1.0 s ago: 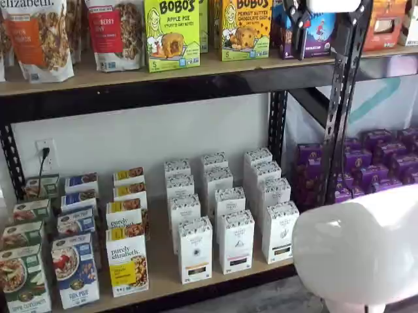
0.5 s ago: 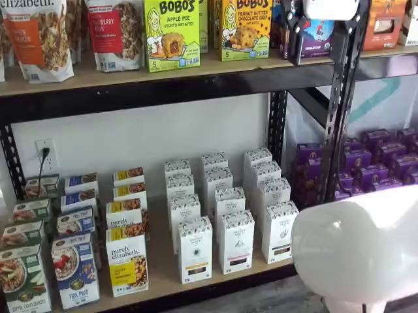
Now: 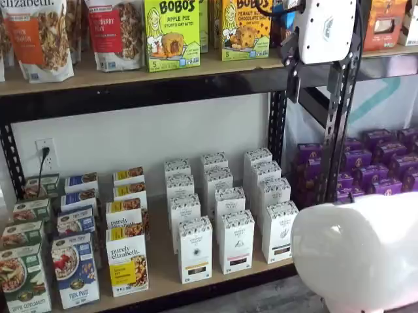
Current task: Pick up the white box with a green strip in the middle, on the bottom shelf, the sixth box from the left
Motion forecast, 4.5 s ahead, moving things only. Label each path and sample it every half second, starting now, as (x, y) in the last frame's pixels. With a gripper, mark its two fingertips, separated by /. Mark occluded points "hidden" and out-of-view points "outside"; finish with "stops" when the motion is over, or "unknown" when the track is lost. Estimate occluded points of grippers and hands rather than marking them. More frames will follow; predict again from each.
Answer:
robot gripper: (295, 102)/(334, 100) (290, 142)/(328, 139) (287, 171)/(323, 168) (282, 193)/(316, 189) (277, 210)/(309, 205) (273, 221)/(305, 216) (269, 231)/(300, 226) (265, 241)/(295, 235) (267, 235)/(297, 229) (270, 227)/(299, 222)

